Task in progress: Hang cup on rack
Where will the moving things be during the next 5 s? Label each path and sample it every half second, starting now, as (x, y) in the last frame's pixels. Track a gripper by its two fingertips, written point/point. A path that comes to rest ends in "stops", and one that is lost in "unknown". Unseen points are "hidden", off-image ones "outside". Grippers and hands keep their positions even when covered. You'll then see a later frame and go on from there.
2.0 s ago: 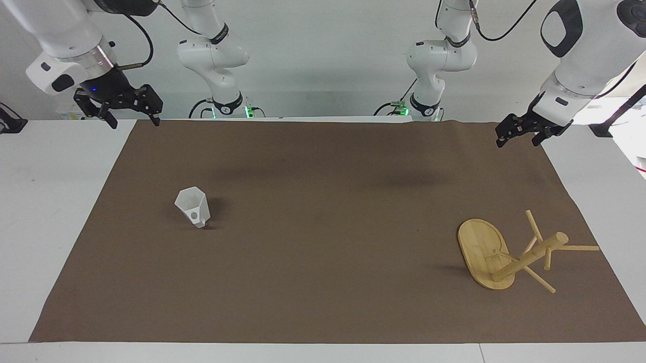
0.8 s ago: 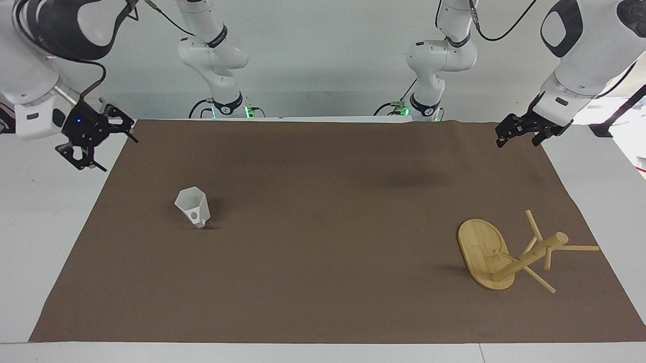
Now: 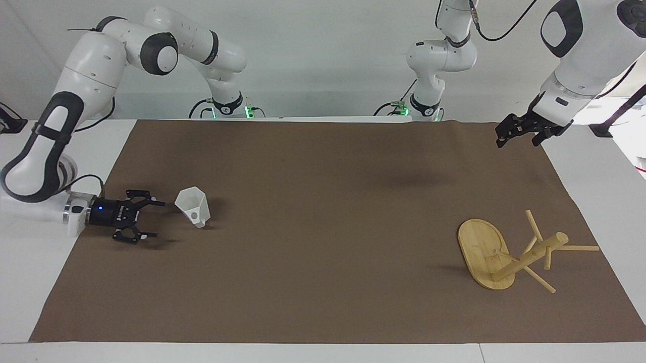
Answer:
white faceted cup: (193, 207) (193, 207) (193, 207) (193, 206) (195, 205) (213, 201) (252, 195) (332, 191) (368, 185) (379, 183) (384, 181)
robot's left gripper: (502, 144)/(535, 141) (502, 144)/(535, 141) (502, 144)/(535, 141) (493, 143)/(527, 142) (490, 143)/(524, 143) (490, 143)/(524, 143) (488, 145)/(521, 142) (451, 148)/(483, 142) (404, 158)/(430, 148) (383, 173)/(403, 161) (385, 169)/(402, 158)
robot's right gripper: (157, 235)/(164, 206) (181, 226)/(185, 201) (188, 223)/(191, 198) (199, 220)/(201, 196) (204, 219)/(205, 195) (215, 216)/(215, 197) (261, 208)/(257, 188) (344, 206)/(341, 184) (375, 201)/(373, 179) (388, 195)/(387, 173) (387, 195)/(387, 173)

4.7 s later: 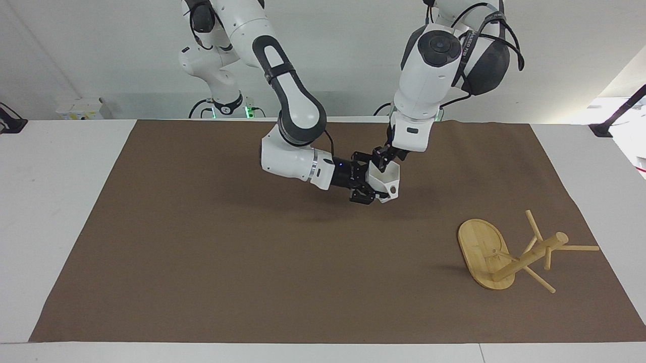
white faceted cup: (384, 181) (384, 181) (382, 183) (382, 186) (400, 191) (430, 196) (439, 200) (442, 211) (444, 232) (469, 246) (479, 250)
robot's left gripper: (382, 171)/(401, 159) (387, 169)/(399, 160) (390, 173)/(393, 171) (392, 176)/(393, 175) (411, 184)/(411, 184) (449, 183)/(449, 183) (450, 188)/(451, 188) (452, 201)/(453, 201) (455, 221)/(456, 221) (479, 233)/(479, 233) (483, 238)/(484, 238)
robot's right gripper: (388, 195)/(387, 173) (387, 195)/(387, 173) (386, 198)/(386, 175) (383, 198)/(384, 170) (315, 203)/(315, 176) (197, 217)/(207, 188) (119, 165)/(150, 141) (132, 125)/(170, 115) (123, 123)/(160, 119) stops

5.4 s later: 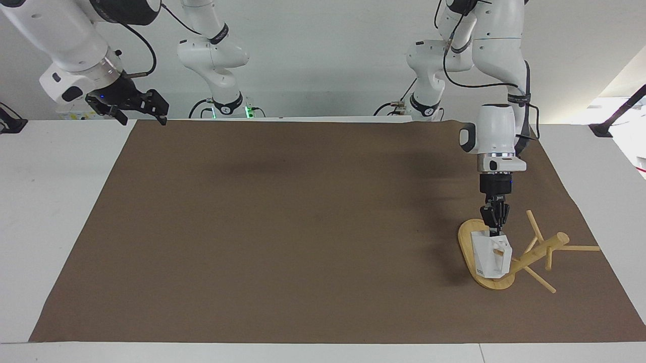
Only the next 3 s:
robot's left gripper: (498, 240)/(498, 240) (511, 241)/(514, 239) (493, 233)/(500, 227) (494, 200)/(505, 187) (511, 173)/(532, 159) (519, 150)/(554, 145) (509, 144)/(544, 143)

